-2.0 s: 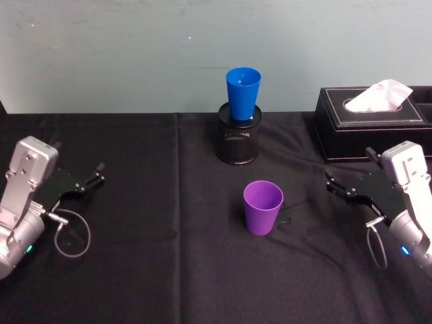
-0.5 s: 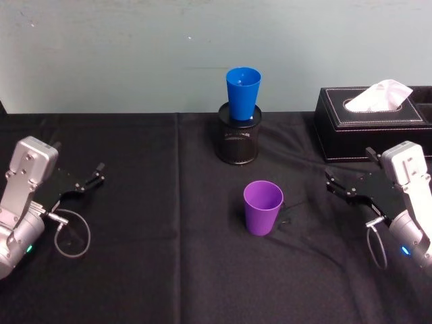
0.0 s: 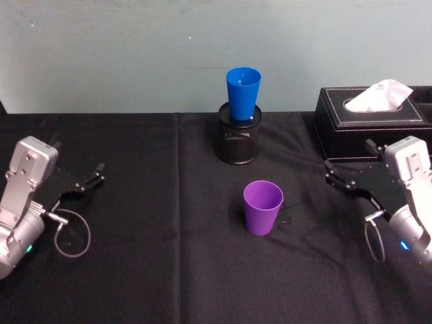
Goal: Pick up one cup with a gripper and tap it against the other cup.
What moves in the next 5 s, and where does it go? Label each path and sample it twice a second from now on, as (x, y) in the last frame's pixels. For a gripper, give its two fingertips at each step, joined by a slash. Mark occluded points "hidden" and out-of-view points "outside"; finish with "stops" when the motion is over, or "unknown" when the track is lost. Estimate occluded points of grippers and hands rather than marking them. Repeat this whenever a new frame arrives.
purple plastic cup: (262, 207) (262, 207) (262, 207) (262, 207) (262, 207) (262, 207) (261, 207) (261, 203) (262, 189) (266, 167) (267, 160)
robot's right gripper: (329, 164)/(368, 144) (325, 176)/(363, 156) (288, 232)/(319, 204) (263, 229)/(292, 201) (251, 217)/(279, 189) (241, 212)/(269, 185) (244, 209)/(267, 186) (245, 207)/(265, 188) (246, 185)/(267, 165) (249, 163)/(270, 142) (249, 158)/(270, 137)

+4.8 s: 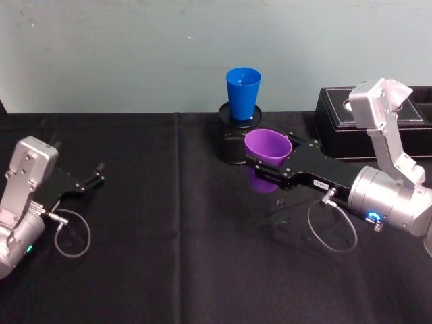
purple plastic cup: (267, 159) (267, 160) (267, 160) (267, 160) (267, 160) (267, 160) (266, 159) (261, 154) (257, 149) (250, 136) (244, 122)
robot's right gripper: (249, 158)/(270, 137) (249, 158)/(270, 138) (249, 158)/(270, 138) (249, 159)/(270, 138) (249, 159)/(270, 138) (249, 159)/(270, 138) (249, 159)/(270, 138) (249, 159)/(270, 138) (240, 150)/(261, 131) (233, 130)/(253, 115) (227, 116)/(248, 102)

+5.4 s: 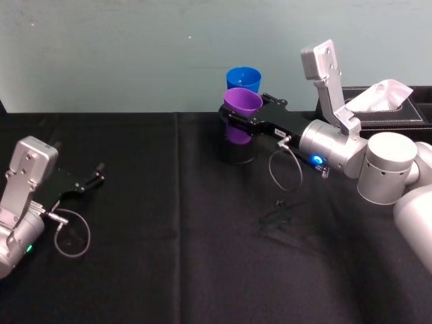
purple plastic cup: (241, 115) (244, 108) stops
robot's right gripper: (226, 109)/(247, 96) (229, 101)/(251, 89) stops

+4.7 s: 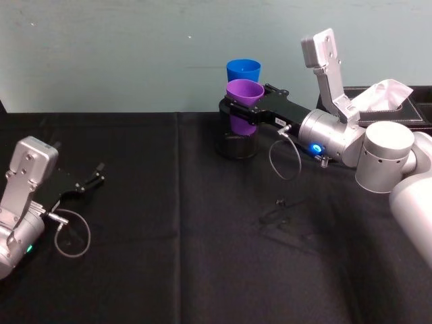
purple plastic cup: (244, 106) (244, 106) (245, 113) (246, 119) (247, 130) (253, 157) (258, 184) (261, 201) (260, 205) (259, 208) (259, 209)
robot's right gripper: (228, 99)/(249, 87) (228, 99)/(249, 87) (228, 99)/(249, 87) (227, 104)/(249, 91) (231, 122)/(252, 107) (237, 161)/(258, 142) (244, 187)/(265, 169) (243, 199)/(264, 182) (243, 200)/(263, 183) (239, 204)/(267, 180) (240, 201)/(268, 177)

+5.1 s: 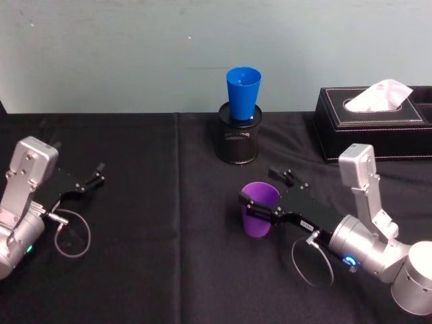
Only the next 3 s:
robot's right gripper: (241, 195)/(270, 170) (267, 151)/(303, 131) (306, 159)/(346, 149) stops

